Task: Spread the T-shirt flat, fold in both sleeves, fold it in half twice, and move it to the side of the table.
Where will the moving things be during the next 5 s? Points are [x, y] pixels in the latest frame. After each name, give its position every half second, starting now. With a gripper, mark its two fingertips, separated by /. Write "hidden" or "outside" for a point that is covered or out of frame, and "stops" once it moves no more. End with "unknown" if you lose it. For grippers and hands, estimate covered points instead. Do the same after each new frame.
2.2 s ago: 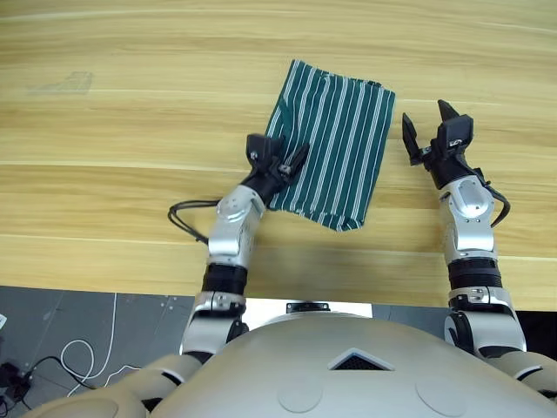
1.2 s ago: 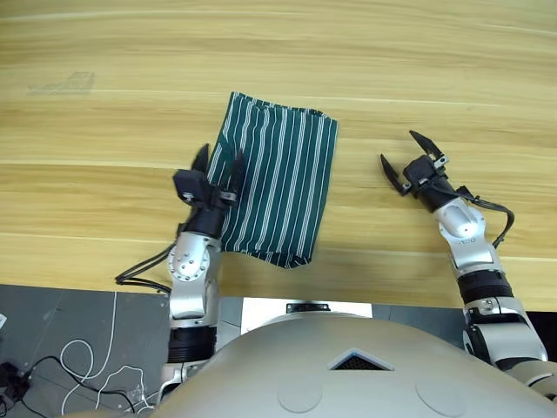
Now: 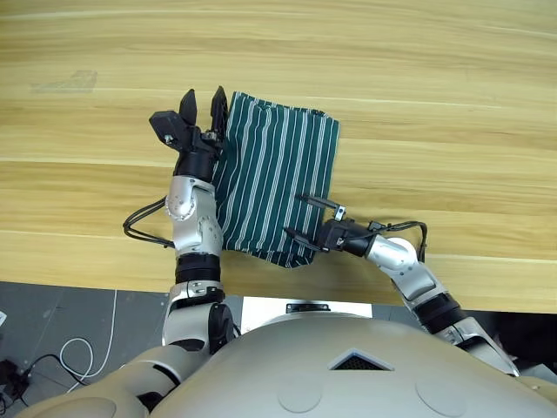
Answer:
green striped T-shirt: [274, 179] [292, 161] [298, 160] [299, 161] [300, 161] [301, 162] [303, 161] [306, 161] [308, 158] [309, 160] [313, 182]
left gripper: [192, 89]/[220, 85] [175, 43]/[205, 37] [140, 53]/[181, 60] [177, 107]/[207, 101] [214, 161]/[233, 142] [251, 214]/[259, 183] [264, 213]/[273, 186] [272, 213]/[276, 204] [273, 211]/[276, 207] [277, 220]/[281, 215] [267, 197]/[272, 199]
right gripper: [284, 229]/[297, 196] [319, 197]/[326, 166] [356, 152]/[384, 111] [356, 176]/[375, 140] [355, 201]/[366, 170] [355, 226]/[357, 199] [341, 225]/[340, 199] [341, 224]/[338, 212] [345, 216]/[341, 210] [353, 207]/[350, 200] [357, 204]/[357, 194]

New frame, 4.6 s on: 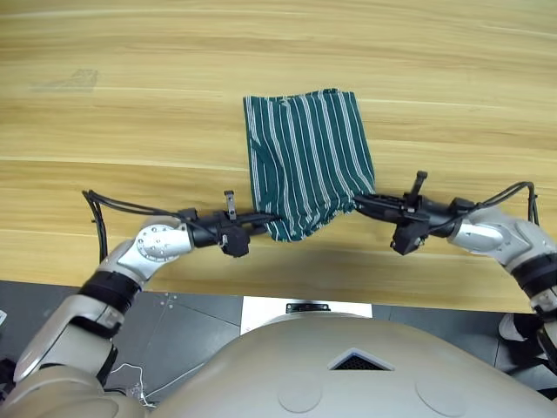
green striped T-shirt: [309, 161] [314, 187] [320, 188] [320, 179] [319, 177] [313, 167] [314, 166] [314, 164] [312, 164] [343, 160] [419, 152]
left gripper: [278, 223]/[283, 218] [264, 191]/[269, 194] [265, 164]/[273, 172] [255, 139]/[277, 149] [239, 112]/[269, 123] [278, 133]/[304, 135] [280, 132]/[305, 136] [260, 102]/[291, 110] [216, 57]/[256, 66] [185, 63]/[222, 63] [155, 85]/[187, 77]
right gripper: [355, 206]/[352, 198] [357, 203]/[358, 193] [357, 158]/[363, 144] [337, 147]/[354, 118] [316, 140]/[344, 104] [332, 132]/[360, 112] [349, 124]/[373, 118] [345, 141]/[366, 129] [311, 173]/[327, 139] [328, 163]/[338, 132] [413, 142]/[429, 120]

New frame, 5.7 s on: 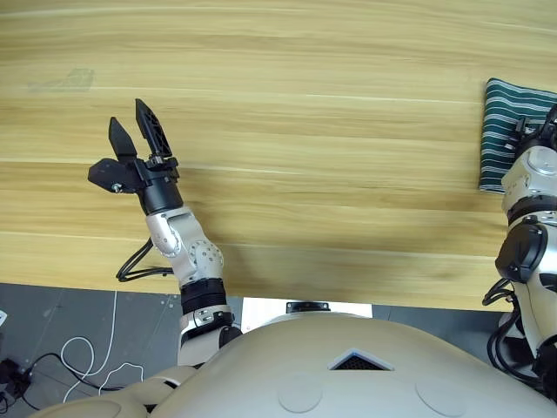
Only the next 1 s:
left gripper: [112, 117]/[137, 98] [181, 95]/[214, 88] [202, 50]/[238, 47]
right gripper: [533, 113]/[555, 104] [413, 39]/[459, 27] [410, 31]/[453, 26]

